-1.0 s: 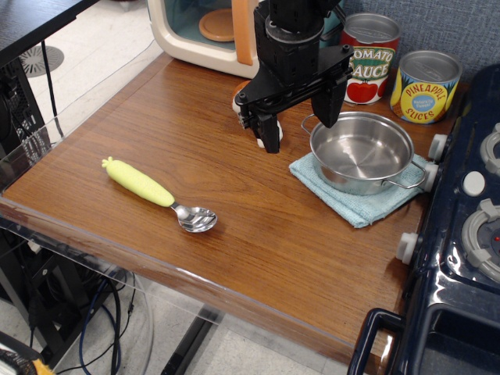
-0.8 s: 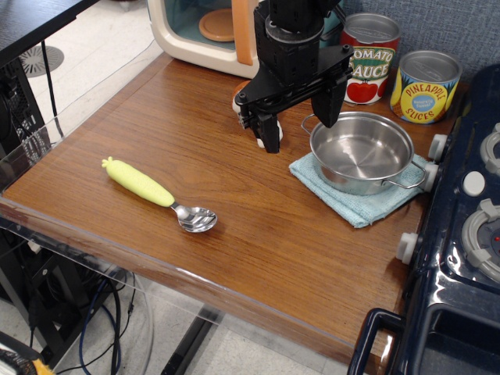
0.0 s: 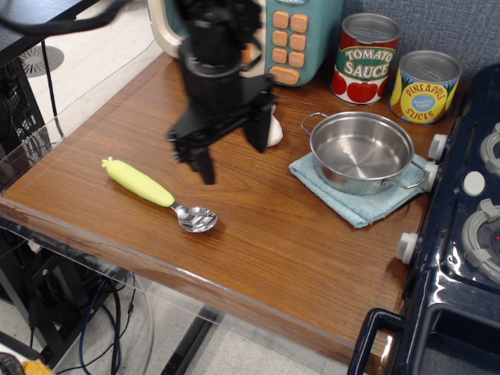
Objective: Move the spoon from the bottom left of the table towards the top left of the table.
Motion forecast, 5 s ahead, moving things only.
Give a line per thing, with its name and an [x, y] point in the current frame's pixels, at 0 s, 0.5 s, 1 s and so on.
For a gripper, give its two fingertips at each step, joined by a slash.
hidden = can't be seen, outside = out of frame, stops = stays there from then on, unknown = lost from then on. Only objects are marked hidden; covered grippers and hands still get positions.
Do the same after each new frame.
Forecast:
spoon with yellow-green handle: [159, 195] [159, 195] [159, 195] [161, 193] [162, 193] [151, 162] [143, 102] [141, 93] [145, 93] [149, 105] [152, 105]
black robot gripper: [209, 183]/[261, 151] [162, 195]/[210, 164] [149, 213]/[195, 184] [151, 208]/[187, 188] [152, 207]/[176, 196] [138, 177]/[165, 167] [133, 119]/[161, 113] [131, 105]/[158, 102] [135, 104]/[159, 103] [134, 116]/[164, 114] [128, 113]/[171, 112]

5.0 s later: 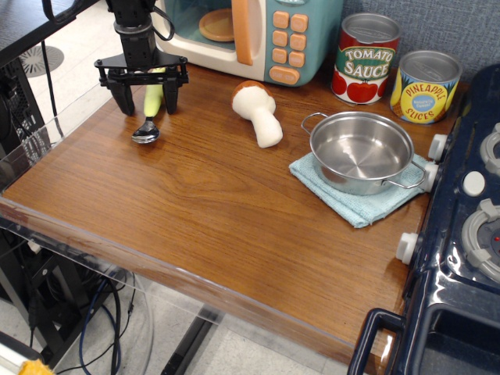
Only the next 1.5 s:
black robot gripper: [128, 113]/[171, 112] [119, 101]/[167, 98] [105, 79]/[159, 72] [95, 80]/[148, 72]

